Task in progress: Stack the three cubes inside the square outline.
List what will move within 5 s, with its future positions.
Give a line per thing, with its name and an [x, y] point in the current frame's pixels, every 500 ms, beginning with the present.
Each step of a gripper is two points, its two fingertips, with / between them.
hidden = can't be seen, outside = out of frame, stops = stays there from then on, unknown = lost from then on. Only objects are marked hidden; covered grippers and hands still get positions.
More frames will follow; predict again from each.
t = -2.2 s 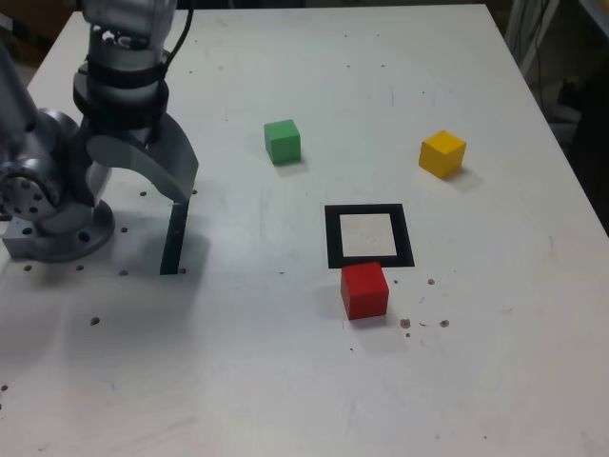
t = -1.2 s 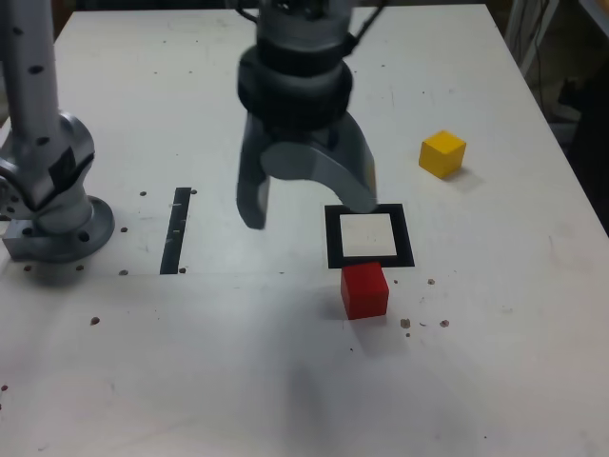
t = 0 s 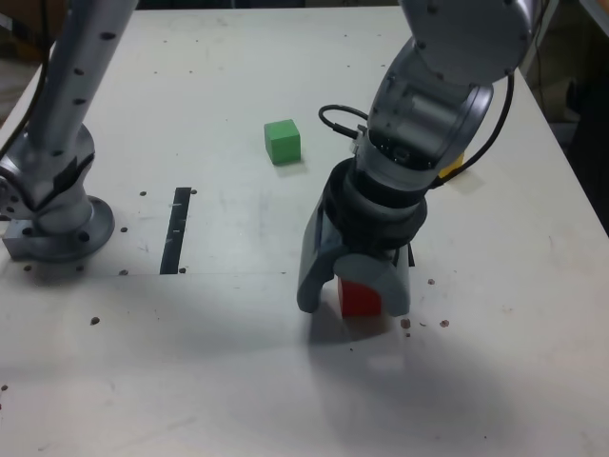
red cube: [360, 289] [360, 288] [351, 242] [363, 224] stops
gripper: [375, 309]/[319, 296] [368, 304]/[336, 298] [356, 254]/[335, 251] [366, 234]/[347, 232] [362, 238]/[343, 235] [418, 243]/[339, 230] [444, 157]/[354, 149] [473, 137]/[397, 115] [471, 173]/[408, 135] [467, 182]/[420, 154] [439, 170]/[416, 157]

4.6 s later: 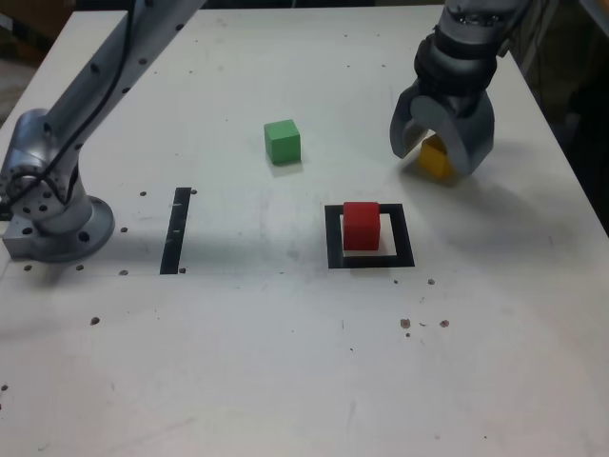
yellow cube: [441, 156] [434, 154] [428, 149] [375, 122] [360, 154] [358, 194] [360, 195] stops
gripper: [462, 179]/[419, 154] [438, 169]/[418, 157] [429, 159]/[419, 153] [375, 118]/[366, 115] [337, 177]/[328, 176] [349, 204]/[340, 203] [354, 202]/[344, 201] [359, 211]/[344, 209] [402, 217]/[346, 209] [417, 205]/[332, 192] [339, 105]/[260, 105]

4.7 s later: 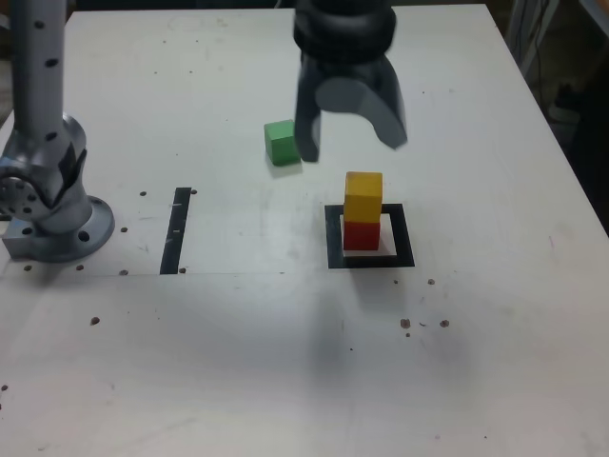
green cube: [283, 142] [283, 142] [283, 142] [288, 140] [297, 138] [303, 100] [324, 100] [353, 127] [367, 144] [363, 160] [365, 168]
gripper: [407, 150]/[318, 144] [332, 99]/[259, 105] [309, 138]/[251, 141] [308, 143]/[275, 147] [301, 149]/[284, 152] [296, 108]/[281, 110] [332, 123]/[315, 121] [359, 145]/[341, 144] [373, 159]/[351, 157] [368, 174]/[346, 171] [375, 183]/[349, 180]

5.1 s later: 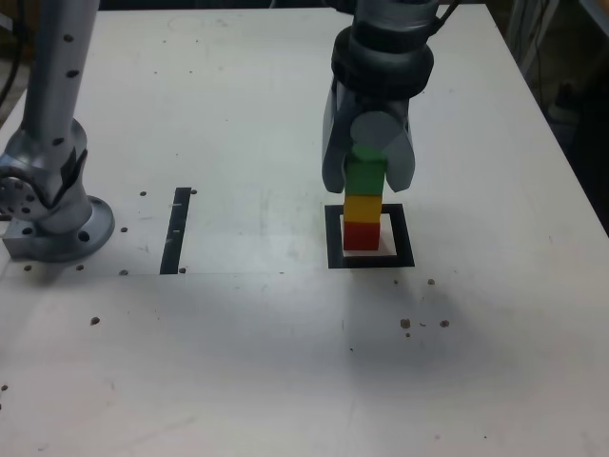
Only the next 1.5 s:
gripper: [378, 184]/[349, 181] [428, 190]/[341, 180] [414, 154]/[322, 144] [288, 133]/[192, 118]

